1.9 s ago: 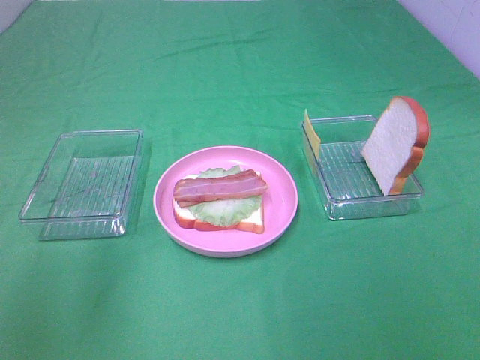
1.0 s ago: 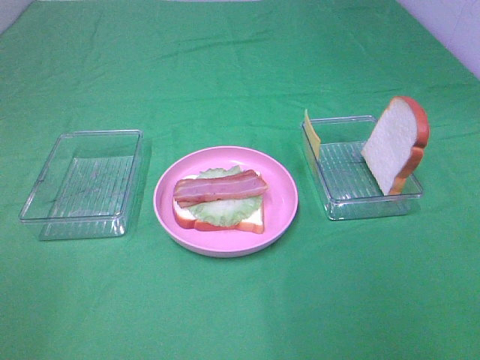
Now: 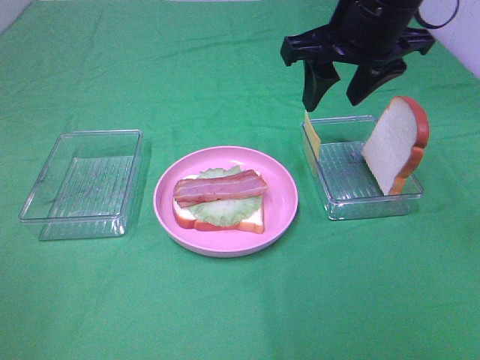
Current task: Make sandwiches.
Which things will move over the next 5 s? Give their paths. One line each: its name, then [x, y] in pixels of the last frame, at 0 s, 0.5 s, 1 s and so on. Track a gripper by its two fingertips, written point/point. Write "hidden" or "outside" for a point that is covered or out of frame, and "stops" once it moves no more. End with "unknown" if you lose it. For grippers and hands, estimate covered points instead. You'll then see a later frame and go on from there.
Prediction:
yellow cheese slice: [311, 142] [311, 142] [312, 142] [313, 133] [291, 102] [242, 99] [219, 155] [216, 189] [227, 195] stops
black robot gripper: [309, 110]/[353, 104] [287, 125]/[322, 121] [297, 136]/[319, 134] [311, 127]/[317, 126] [293, 93]/[300, 93] [249, 88]/[256, 89] [230, 145]/[237, 146] [233, 174]/[246, 173] [264, 146]/[294, 141] [314, 91]/[363, 86] [377, 93]/[433, 92]

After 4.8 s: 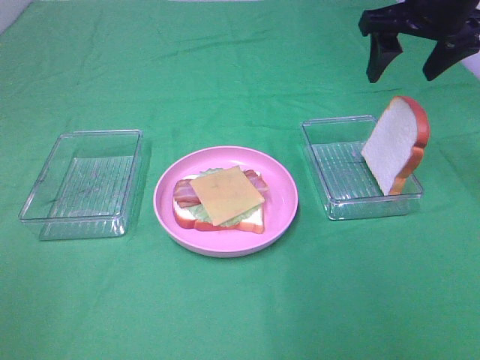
white bread slice: [397, 145] [397, 145] [397, 145] [400, 107] [336, 125] [267, 148] [198, 170] [205, 182] [217, 188] stops
black robot gripper: [372, 82]/[429, 79] [385, 110]/[439, 112] [397, 136]/[425, 126] [404, 97]/[433, 88] [342, 115]/[370, 111] [276, 136]/[302, 139] [209, 157]/[234, 166] [211, 160]/[241, 177] [237, 155]/[281, 171] [302, 145]/[354, 143] [413, 181]/[454, 179]

